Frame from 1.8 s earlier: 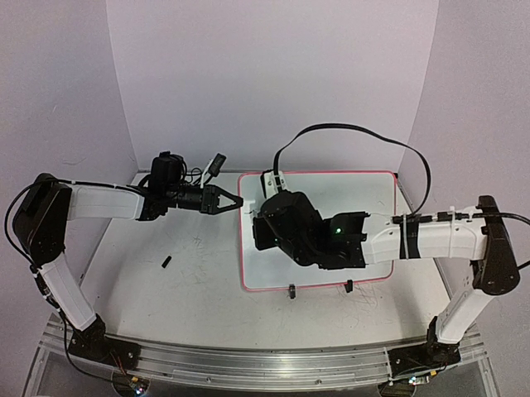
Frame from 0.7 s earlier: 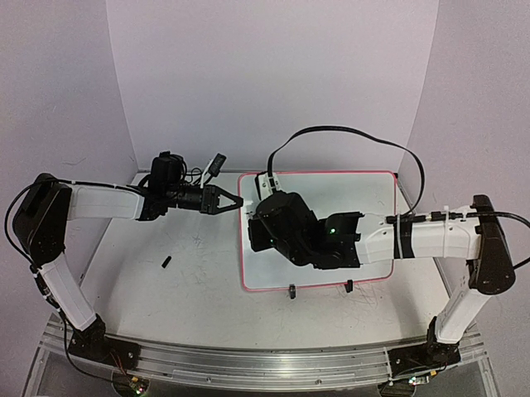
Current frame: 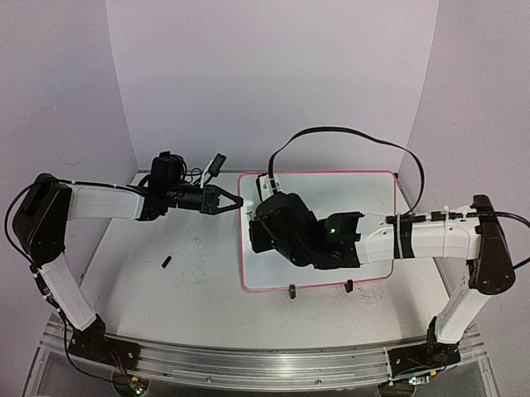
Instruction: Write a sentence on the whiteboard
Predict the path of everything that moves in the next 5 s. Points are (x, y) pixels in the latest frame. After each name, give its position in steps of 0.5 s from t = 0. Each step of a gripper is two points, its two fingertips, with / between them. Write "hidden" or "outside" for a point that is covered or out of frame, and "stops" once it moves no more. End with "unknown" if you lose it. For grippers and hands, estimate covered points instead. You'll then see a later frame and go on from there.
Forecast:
whiteboard marker: (256, 221) (257, 222) (257, 225) (256, 230) (251, 237) (252, 237) (264, 230) stops
right gripper: (252, 221)/(254, 217) (253, 222)/(255, 217) (253, 225)/(256, 221) (252, 230)/(255, 226) (247, 236)/(249, 232) (248, 237)/(250, 233) (260, 229)/(263, 226) stops

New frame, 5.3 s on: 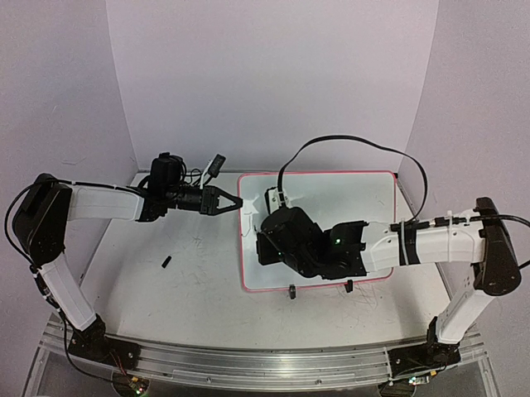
whiteboard marker: (264, 235) (266, 234) (266, 231) (264, 230) (268, 226) (277, 218) (277, 219) (274, 226) (273, 231) stops
right gripper: (260, 234)/(263, 231) (262, 233)/(264, 229) (262, 230)/(265, 226) (260, 229)/(263, 225) (264, 226)/(266, 221) (274, 218)/(277, 214) (274, 219)/(277, 215) (271, 226)/(273, 221) (268, 230)/(271, 226) stops

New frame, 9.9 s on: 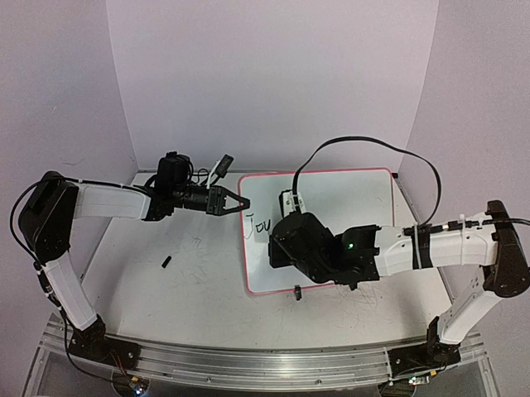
whiteboard marker: (277, 238) (276, 250) (281, 244) (293, 226) (290, 224) stops
right gripper: (272, 237)/(275, 233) (272, 249)/(274, 245) (277, 243)/(279, 239) (289, 226)/(292, 222) (286, 224)/(288, 220) (285, 222)/(287, 218) (287, 222)/(289, 218) (285, 220)/(287, 216) (283, 219)/(285, 215) (282, 222)/(285, 219) (285, 223)/(288, 219)

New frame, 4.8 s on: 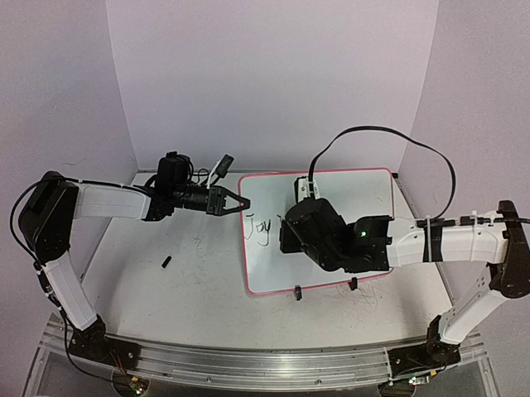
whiteboard marker: (287, 223) (292, 224) (289, 226) (288, 227) (289, 230) (289, 234) (291, 231) (292, 229) (293, 227) (293, 232) (292, 233)
right gripper: (283, 222)/(286, 219) (289, 224)/(291, 220) (286, 226)/(288, 222) (284, 227)/(287, 223) (284, 230)/(287, 226) (285, 234)/(288, 230) (286, 231)/(289, 227) (288, 228)/(290, 224) (289, 227)/(291, 222) (289, 232)/(291, 228) (288, 232)/(291, 228)

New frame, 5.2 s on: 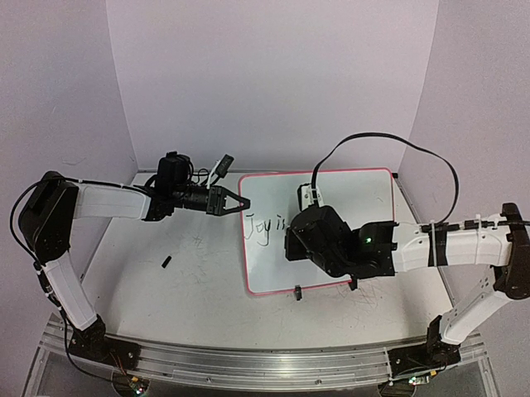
whiteboard marker: (292, 231) (293, 225) (294, 225) (296, 228) (298, 232) (298, 233) (309, 222) (324, 208) (325, 210) (317, 217) (318, 215)
right gripper: (288, 230)/(291, 226) (289, 224)/(291, 221) (290, 225)/(293, 220) (292, 228)/(294, 224) (294, 231)/(296, 227) (294, 232)/(296, 229) (306, 222)/(309, 218) (321, 209)/(324, 205) (323, 212)/(326, 208) (314, 218)/(317, 214) (316, 217)/(318, 212)

